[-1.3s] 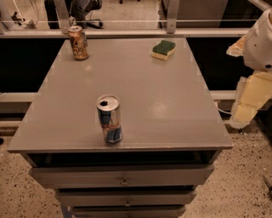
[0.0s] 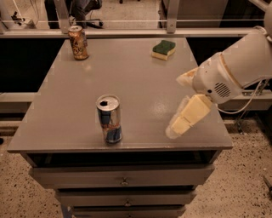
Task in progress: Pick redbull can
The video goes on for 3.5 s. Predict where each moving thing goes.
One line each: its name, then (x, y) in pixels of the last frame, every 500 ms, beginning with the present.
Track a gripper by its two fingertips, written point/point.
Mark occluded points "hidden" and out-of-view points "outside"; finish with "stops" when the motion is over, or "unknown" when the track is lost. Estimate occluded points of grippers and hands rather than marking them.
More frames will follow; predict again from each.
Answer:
blue and silver Red Bull can: (110, 119) (110, 119) (110, 119) (109, 119) (108, 120) (110, 117) (123, 102) (135, 88)
robot gripper: (170, 135)/(178, 80) (137, 140)/(149, 82) (110, 149)/(124, 86) (94, 155)/(111, 92) (84, 153)/(103, 98) (89, 131)/(101, 103) (104, 106)/(112, 90) (117, 89)/(125, 75)

